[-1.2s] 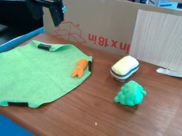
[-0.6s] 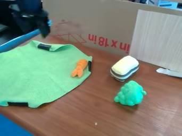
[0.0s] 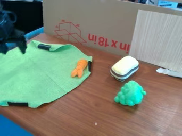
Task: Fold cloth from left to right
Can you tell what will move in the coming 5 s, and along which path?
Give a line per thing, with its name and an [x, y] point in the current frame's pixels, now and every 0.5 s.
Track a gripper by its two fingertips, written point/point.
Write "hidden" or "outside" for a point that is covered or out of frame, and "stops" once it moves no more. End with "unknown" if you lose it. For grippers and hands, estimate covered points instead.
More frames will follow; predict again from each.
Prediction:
green cloth: [39, 73] [39, 73] [39, 73] [39, 73] [39, 73] [43, 74] [47, 75] [51, 75] [55, 75] [57, 74] [57, 74]
black robot gripper: [5, 54]/[24, 54] [0, 58]/[4, 57] outside outside outside outside outside [55, 49]/[61, 50] [63, 51]/[74, 51] [66, 47]/[82, 48] [47, 24]/[68, 27]

